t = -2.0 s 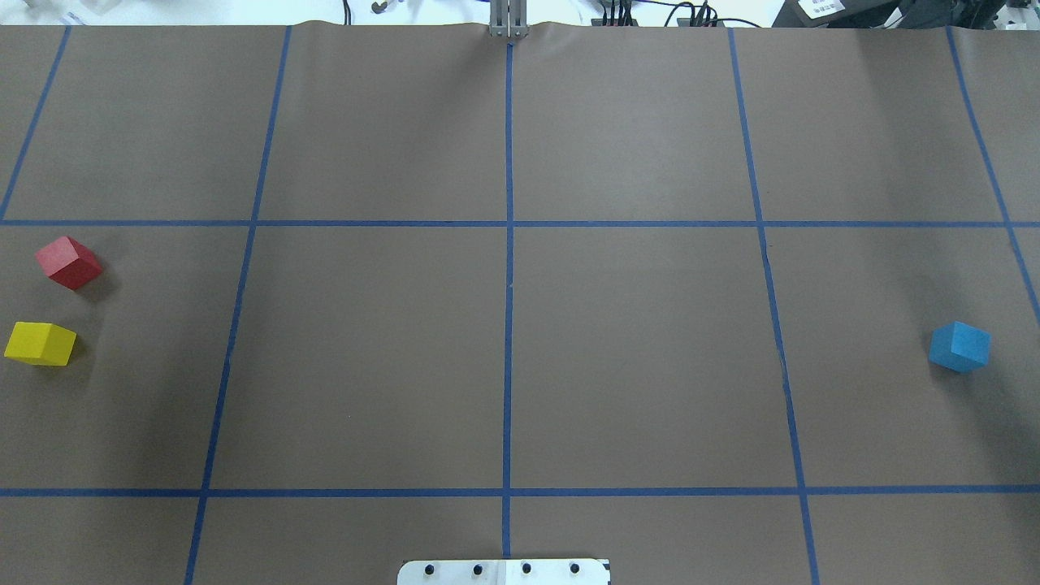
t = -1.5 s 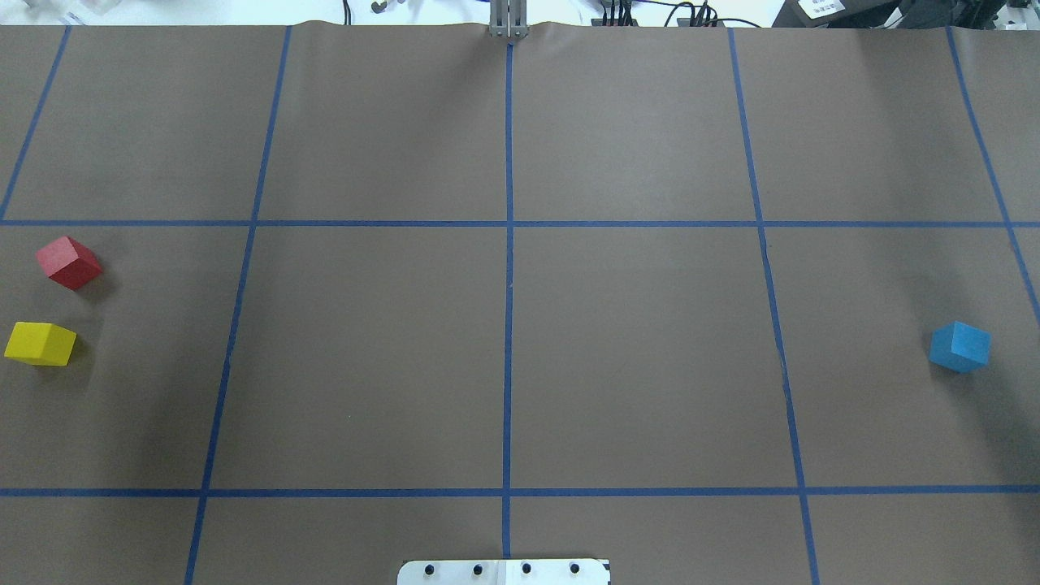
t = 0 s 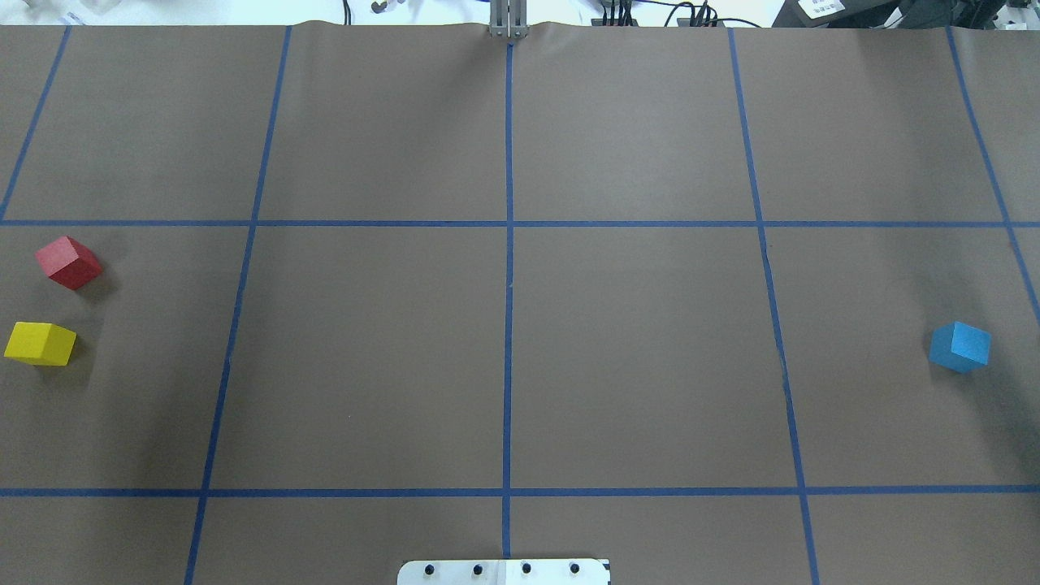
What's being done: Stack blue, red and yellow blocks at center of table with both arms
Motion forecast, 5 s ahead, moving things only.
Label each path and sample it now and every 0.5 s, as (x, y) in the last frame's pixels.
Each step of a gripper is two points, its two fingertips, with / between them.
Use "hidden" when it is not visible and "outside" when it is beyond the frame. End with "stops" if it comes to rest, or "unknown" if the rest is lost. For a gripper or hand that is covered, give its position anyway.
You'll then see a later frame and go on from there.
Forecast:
blue block: (959, 346) (959, 346) (959, 346) (959, 346) (959, 346) (959, 346) (958, 346) (942, 337) (826, 266) (677, 248) (583, 237)
robot's right gripper: outside outside (1019, 270)/outside (992, 316)/outside (965, 331)/(1028, 342) (948, 331)/(1011, 345) (935, 335)/(994, 349) (930, 333)/(966, 342) (812, 261)/(846, 272) (654, 242)/(689, 248) (558, 237)/(594, 239)

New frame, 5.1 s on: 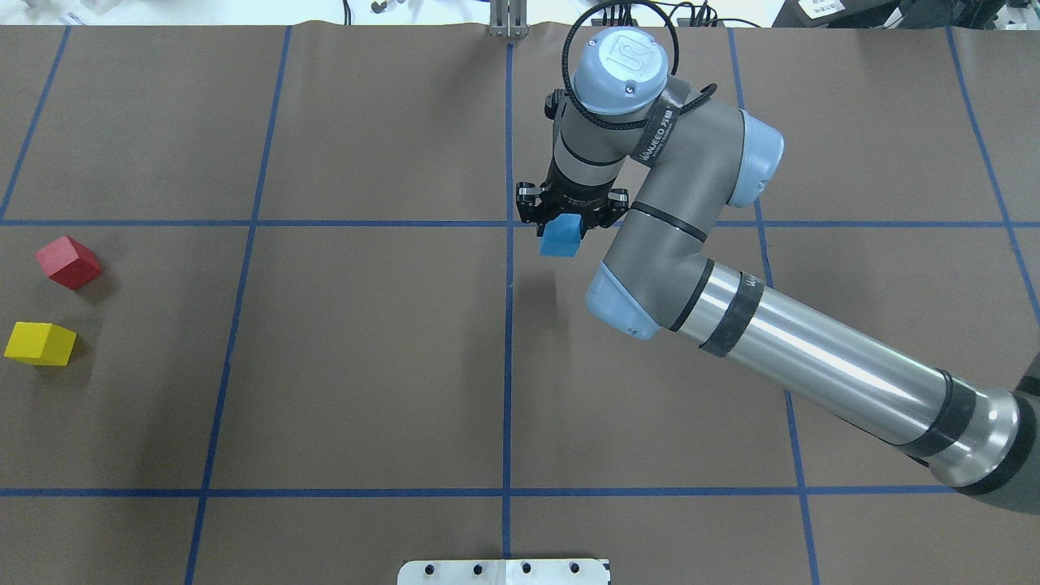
blue block: (561, 234) (546, 247) (532, 260) (518, 273) (511, 269) stops
robot's left gripper: outside outside outside outside outside outside outside outside outside outside/(12, 237) (5, 248)/(68, 231)
robot's right gripper: (542, 236)/(577, 238) (510, 259)/(545, 262) (506, 268)/(540, 272) (503, 274)/(537, 277) (497, 269)/(531, 273) (494, 269)/(527, 272) (491, 268)/(525, 271) (486, 266)/(530, 269) (479, 255)/(538, 260) (575, 261)/(635, 269) (623, 269)/(683, 279)

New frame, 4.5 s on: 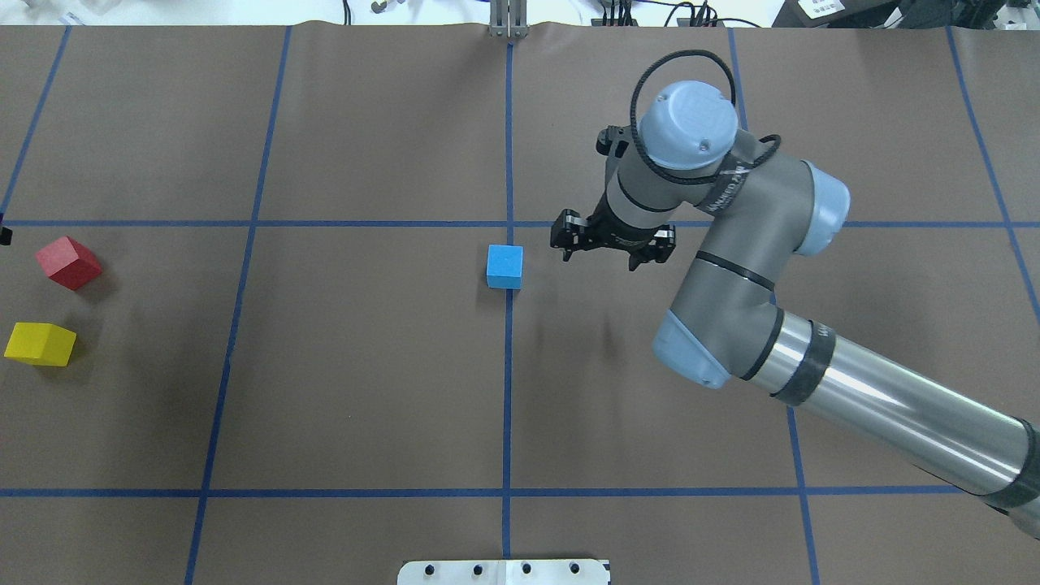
red block: (68, 262) (68, 262) (68, 262) (68, 262) (69, 261) (105, 240) (225, 213) (392, 229) (480, 237) (495, 239) (502, 244)
robot's left gripper: outside/(7, 238) outside/(64, 230) (41, 266)/(103, 247) (35, 274)/(97, 256) (43, 273)/(97, 257) (80, 262)/(115, 251) (219, 222)/(254, 214) (391, 241)/(428, 241) (487, 241)/(523, 244) (490, 244)/(525, 250) (488, 250)/(523, 256)
robot's right gripper: (569, 260)/(629, 268) (622, 270)/(681, 279) (641, 265)/(701, 276) (645, 265)/(705, 275) (656, 262)/(716, 273) (662, 261)/(722, 272) (713, 269)/(774, 279) (793, 268)/(857, 270) (839, 278)/(902, 279) (850, 281)/(914, 282) (852, 281)/(916, 283)

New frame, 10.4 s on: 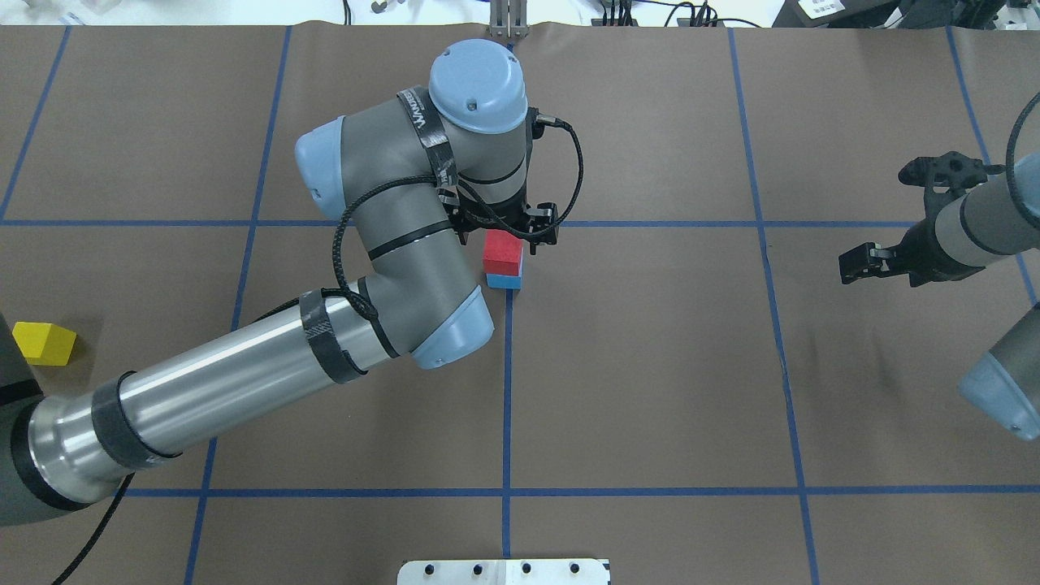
yellow block: (41, 343) (41, 343) (41, 343) (41, 343) (41, 343) (41, 343) (41, 343) (41, 343) (41, 343) (53, 334) (126, 300)
robot's left gripper: (466, 240)/(529, 249) (338, 249)/(404, 261) (139, 256)/(203, 277) (18, 277)/(74, 298) outside/(47, 319) outside/(56, 317) (0, 314)/(60, 322) (14, 328)/(72, 337) (19, 336)/(73, 344) (25, 340)/(67, 346) (90, 295)/(126, 299)

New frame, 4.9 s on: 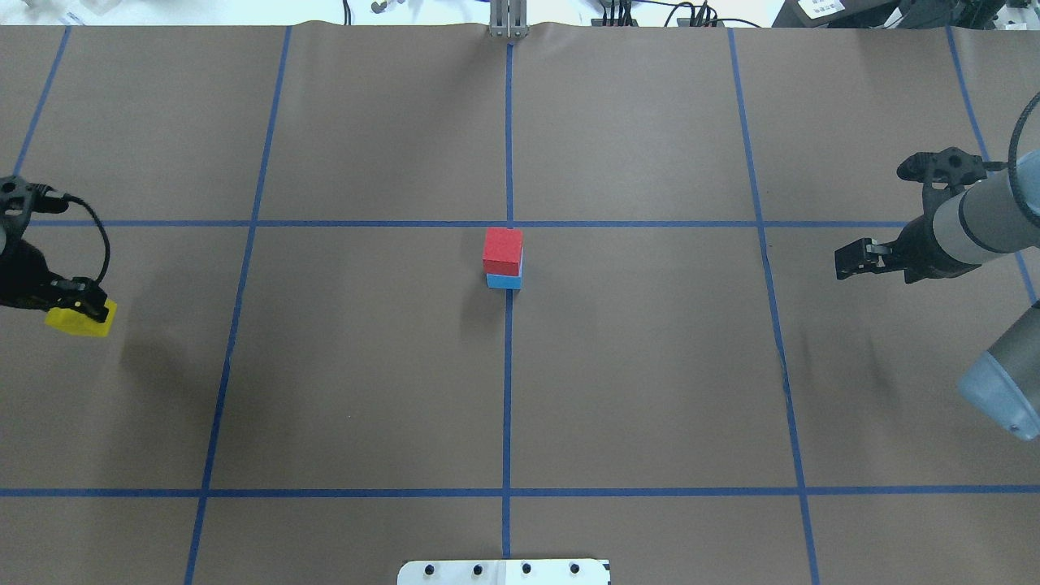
yellow block: (80, 314) (270, 257) (368, 240) (457, 228) (502, 223) (500, 226) stops
robot's left gripper: (63, 315)/(99, 319) (245, 250)/(285, 252) (434, 234)/(474, 234) (486, 223)/(524, 223) (484, 223)/(522, 226) (483, 226)/(521, 228) stops
robot's right gripper: (841, 274)/(904, 277) (841, 275)/(904, 277) (848, 277)/(911, 278) (862, 276)/(925, 277) stops

